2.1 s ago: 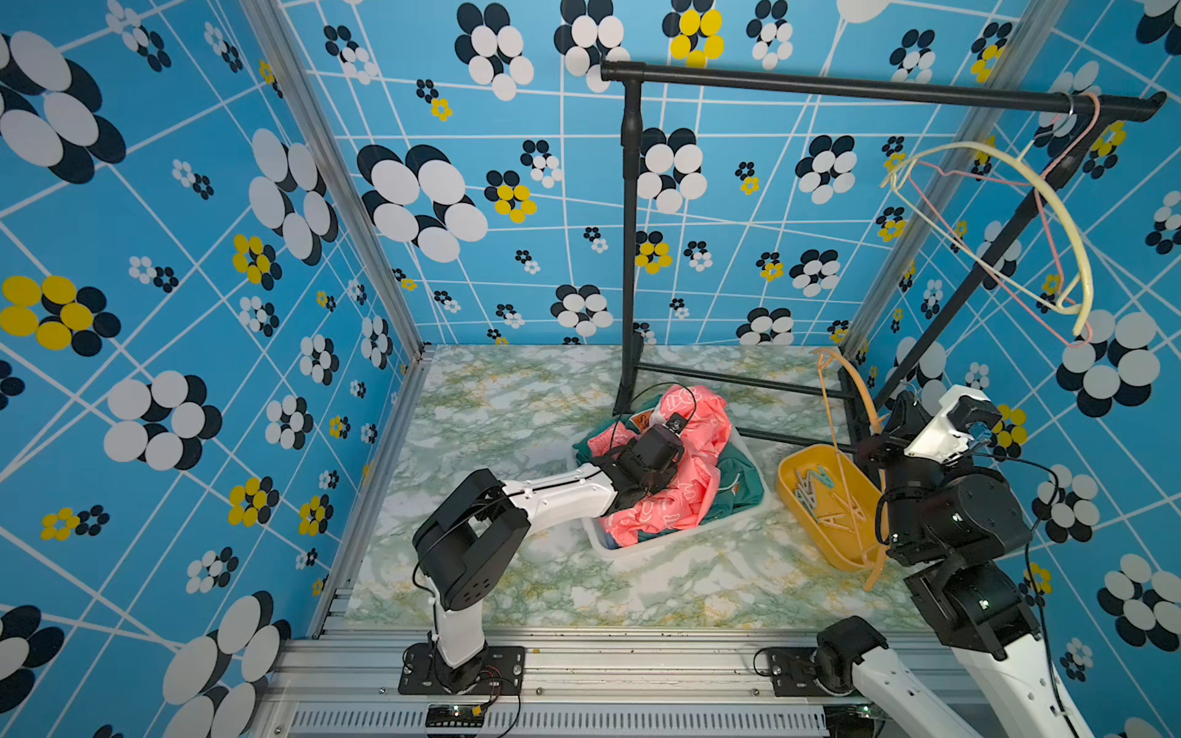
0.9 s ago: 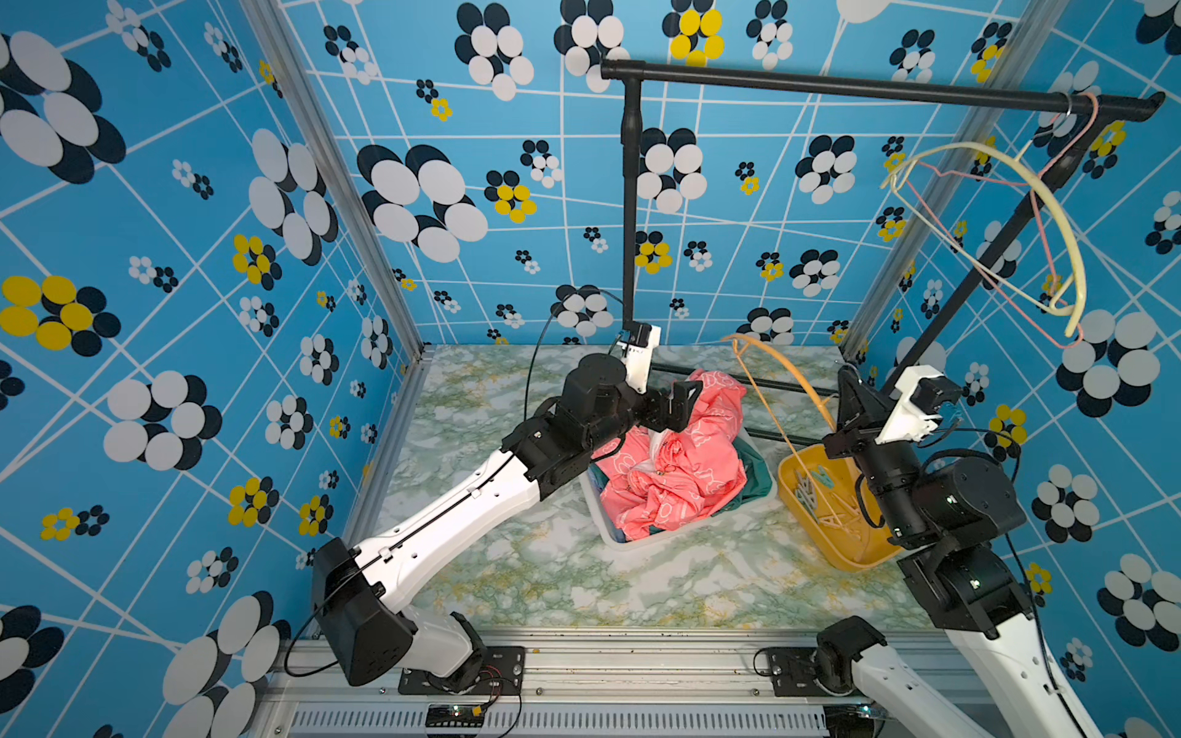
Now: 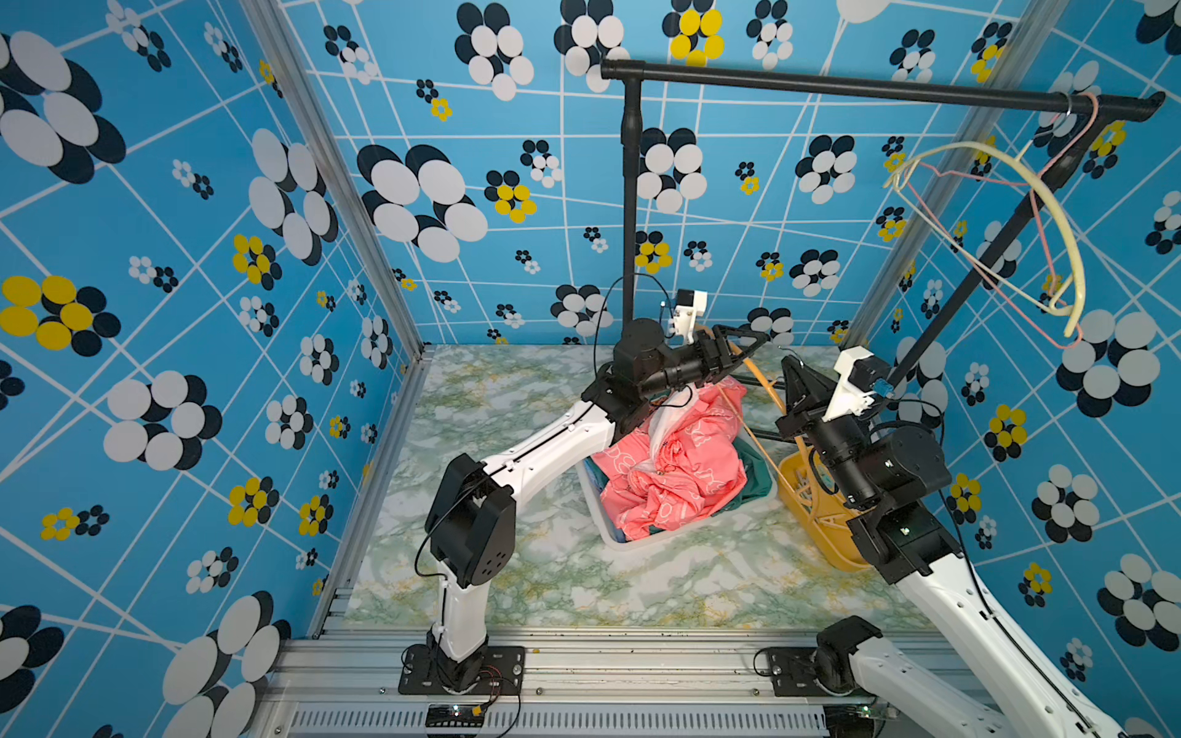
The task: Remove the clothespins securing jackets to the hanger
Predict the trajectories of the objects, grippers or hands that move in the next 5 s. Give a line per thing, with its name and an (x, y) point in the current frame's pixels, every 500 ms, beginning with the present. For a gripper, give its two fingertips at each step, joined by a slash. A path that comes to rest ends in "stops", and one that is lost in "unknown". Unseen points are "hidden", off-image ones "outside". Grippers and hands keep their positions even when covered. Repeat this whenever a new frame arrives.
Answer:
orange hanger: (777, 423) (759, 396) (729, 345) (725, 345) (725, 345) (732, 333) (756, 322) (789, 277) (819, 215) (847, 168) (904, 159)
robot's left gripper: (753, 351)/(766, 338) (761, 335)/(763, 334) (728, 279)/(728, 277) (730, 291)/(730, 289) (726, 289)/(727, 287) (729, 291)/(731, 290) (664, 327)/(708, 328) (605, 357)/(657, 369) (588, 396)/(639, 409) (587, 403)/(637, 415) (585, 412)/(634, 420)
robot's right gripper: (784, 359)/(786, 359) (776, 363)/(798, 356) (776, 413)/(819, 399) (749, 428)/(782, 417) (750, 425)/(755, 423) (748, 424)/(753, 422) (786, 415)/(792, 414) (813, 378)/(820, 377) (858, 294)/(866, 293) (866, 262)/(872, 261) (908, 261)/(914, 260)

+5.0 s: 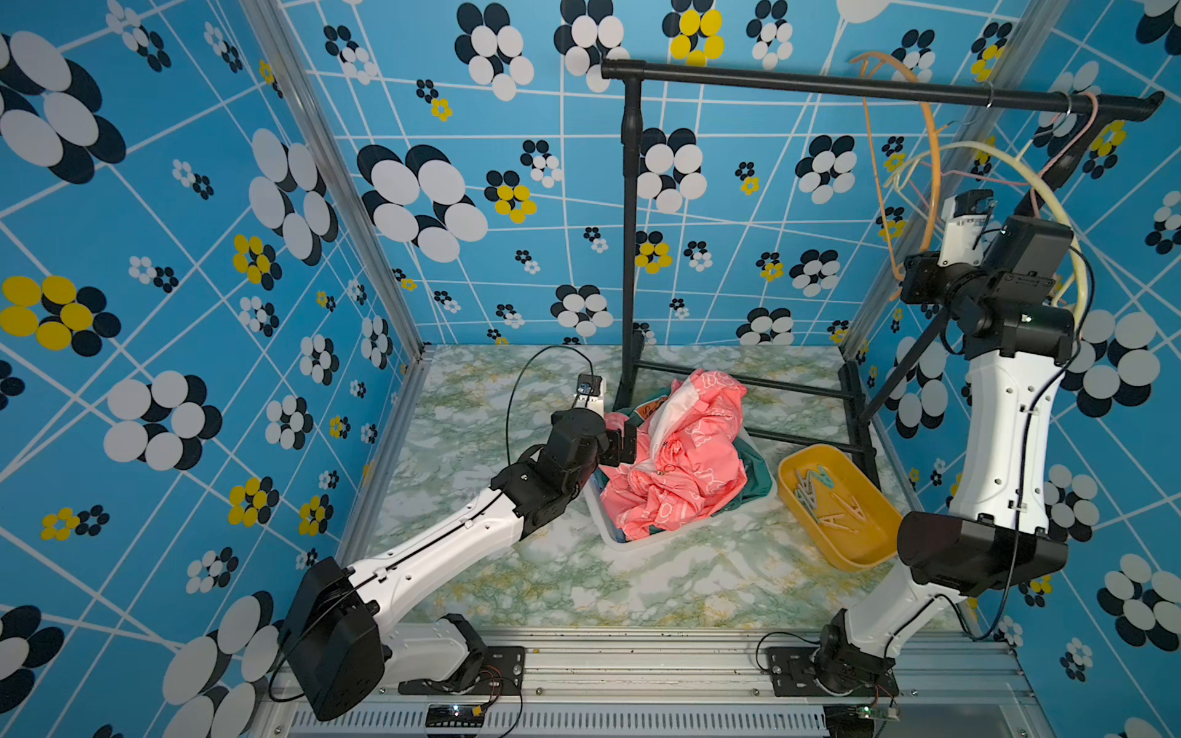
orange hanger: (904, 159) (951, 172) (969, 214) stops
robot's left gripper: (585, 412)/(634, 420) (585, 413)/(634, 421) (572, 411)/(623, 418) (503, 415)/(554, 417) (455, 451)/(503, 445) (466, 450)/(512, 448) (470, 451)/(516, 451) (469, 449)/(515, 448) (461, 447)/(506, 443) stops
robot's right gripper: (908, 261)/(914, 260) (918, 288)/(946, 291) (913, 343)/(958, 360) (842, 431)/(883, 452) (818, 451)/(859, 470) (809, 445)/(853, 464) (794, 438)/(842, 452) (776, 448)/(823, 455) stops

